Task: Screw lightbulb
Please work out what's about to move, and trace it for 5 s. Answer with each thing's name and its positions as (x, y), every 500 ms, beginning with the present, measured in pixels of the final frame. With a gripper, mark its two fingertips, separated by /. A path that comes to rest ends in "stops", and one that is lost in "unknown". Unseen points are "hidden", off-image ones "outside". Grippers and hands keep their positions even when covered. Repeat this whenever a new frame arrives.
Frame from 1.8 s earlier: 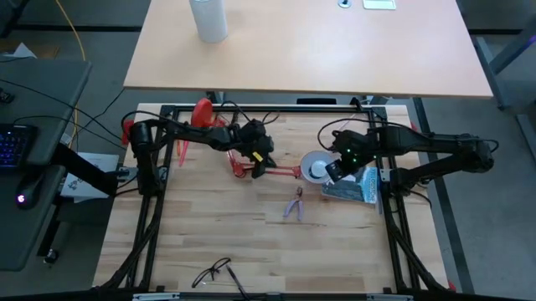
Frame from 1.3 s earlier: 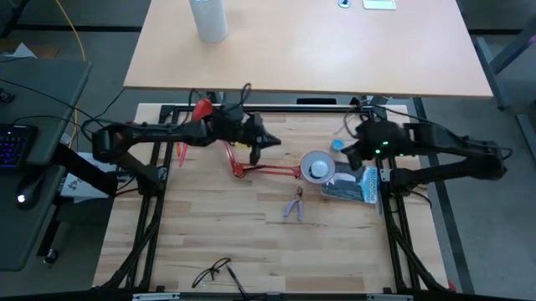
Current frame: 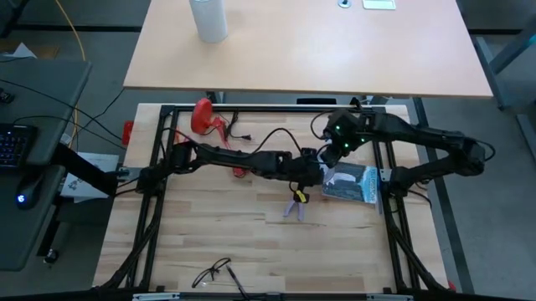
robot's left gripper: (319, 176)/(319, 176) (317, 175)/(317, 175) (319, 157)/(319, 157) (320, 153)/(320, 153) (322, 156)/(322, 156) (320, 157)/(320, 157) stops
robot's right gripper: (324, 158)/(324, 158) (326, 157)/(326, 157) (334, 157)/(334, 157) (326, 170)/(326, 170) (319, 182)/(319, 182) (317, 178)/(317, 178) (321, 171)/(321, 171) (315, 178)/(315, 178) (317, 174)/(317, 174) (316, 174)/(316, 174) (321, 170)/(321, 170)

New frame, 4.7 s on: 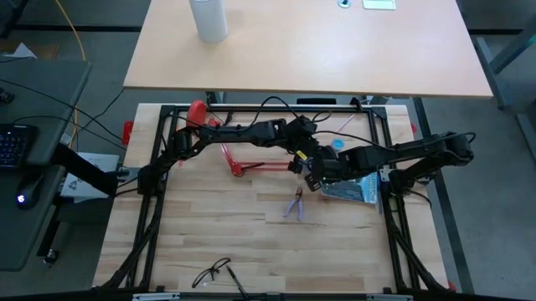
white light bulb: hidden hidden (317, 165) (317, 165) (317, 165) hidden hidden hidden (309, 176) hidden hidden
robot's left gripper: (317, 156)/(317, 156) (313, 158)/(313, 158) (308, 168)/(308, 168) (316, 146)/(316, 146) (323, 153)/(323, 153) (320, 158)/(320, 158) (310, 161)/(310, 161) (306, 156)/(306, 156) (314, 159)/(314, 159) (314, 165)/(314, 165) (310, 169)/(310, 169)
robot's right gripper: (317, 172)/(317, 172) (323, 167)/(323, 167) (331, 148)/(331, 148) (334, 157)/(334, 157) (317, 172)/(317, 172) (314, 175)/(314, 175) (325, 161)/(325, 161) (335, 141)/(335, 141) (315, 175)/(315, 175) (305, 186)/(305, 186) (308, 185)/(308, 185)

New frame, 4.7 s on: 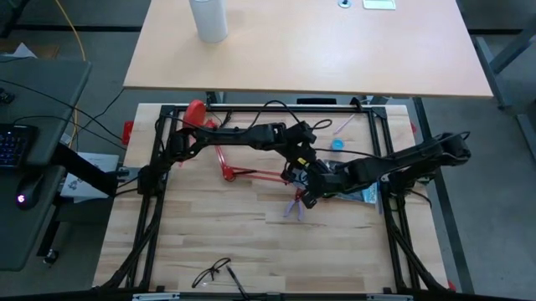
robot's left gripper: (312, 168)/(312, 168) (306, 169)/(306, 169) (295, 179)/(295, 179) (304, 159)/(304, 159) (316, 152)/(316, 152) (310, 155)/(310, 155) (301, 170)/(301, 170) (300, 156)/(300, 156) (308, 156)/(308, 156) (308, 158)/(308, 158) (302, 165)/(302, 165)
robot's right gripper: (306, 187)/(306, 187) (315, 179)/(315, 179) (329, 157)/(329, 157) (317, 175)/(317, 175) (310, 175)/(310, 175) (311, 172)/(311, 172) (321, 159)/(321, 159) (327, 146)/(327, 146) (309, 175)/(309, 175) (302, 185)/(302, 185) (305, 180)/(305, 180)

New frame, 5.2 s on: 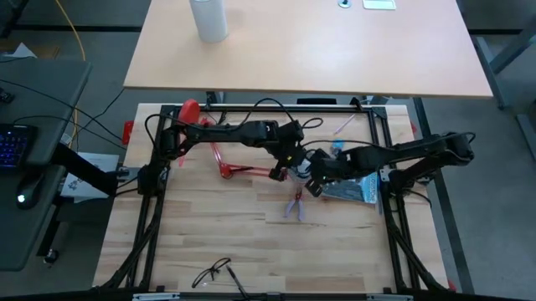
robot's left gripper: (297, 167)/(297, 167) (289, 171)/(289, 171) (303, 154)/(303, 154) (305, 159)/(305, 159) (298, 165)/(298, 165) (292, 180)/(292, 180) (305, 151)/(305, 151) (307, 150)/(307, 150) (308, 153)/(308, 153) (305, 158)/(305, 158) (301, 171)/(301, 171)
robot's right gripper: (312, 174)/(312, 174) (322, 146)/(322, 146) (311, 172)/(311, 172) (302, 182)/(302, 182) (310, 172)/(310, 172) (317, 152)/(317, 152) (316, 170)/(316, 170) (301, 179)/(301, 179) (303, 175)/(303, 175) (306, 172)/(306, 172) (316, 162)/(316, 162)

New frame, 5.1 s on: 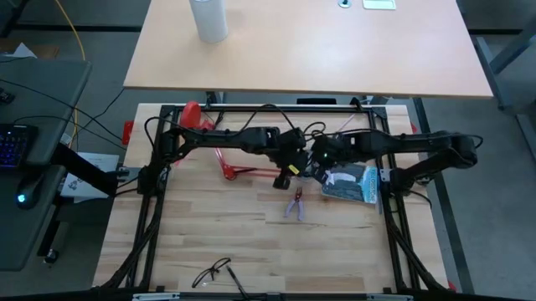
white light bulb: hidden (303, 173) (303, 173) (302, 173) (301, 174) (300, 175) (297, 175) (293, 175) (287, 175) (284, 173) (290, 161)
red desk lamp: (249, 150) (246, 153) (245, 155) (245, 155) (244, 155) (244, 156) (243, 155) (242, 155) (238, 154) stops
robot's left gripper: (301, 176)/(301, 176) (299, 180)/(299, 180) (289, 152)/(289, 152) (278, 152)/(278, 152) (276, 161)/(276, 161) (276, 158)/(276, 158) (276, 158)/(276, 158) (276, 157)/(276, 157) (279, 155)/(279, 155) (279, 155)/(279, 155) (274, 142)/(274, 142)
robot's right gripper: (316, 159)/(316, 159) (321, 145)/(321, 145) (306, 167)/(308, 160) (300, 181)/(302, 164) (301, 186)/(302, 170) (303, 186)/(304, 170) (302, 185)/(303, 169) (298, 183)/(299, 170) (288, 184)/(290, 172) (284, 180)/(286, 171) (288, 171)/(291, 162)

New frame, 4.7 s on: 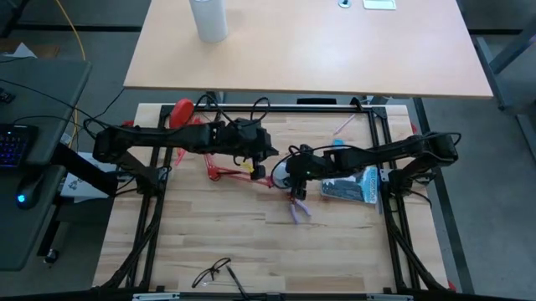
white light bulb: (284, 172) (292, 157) hidden (278, 145) (268, 161) (269, 169) stops
robot's left gripper: (278, 153)/(278, 153) (274, 139)/(274, 139) (276, 158)/(276, 158) (258, 165)/(258, 165) (246, 168)/(246, 168) (232, 177)/(232, 177) (232, 177)/(232, 177) (232, 178)/(232, 178) (232, 177)/(232, 177) (229, 177)/(229, 177) (213, 170)/(213, 170)
robot's right gripper: (284, 178)/(286, 169) (298, 160)/(301, 152) (313, 145)/(317, 138) (321, 155)/(321, 154) (325, 172)/(325, 172) (331, 164)/(331, 164) (338, 173)/(338, 173) (337, 173)/(337, 173) (330, 177)/(330, 177) (330, 175)/(330, 175) (339, 166)/(339, 166)

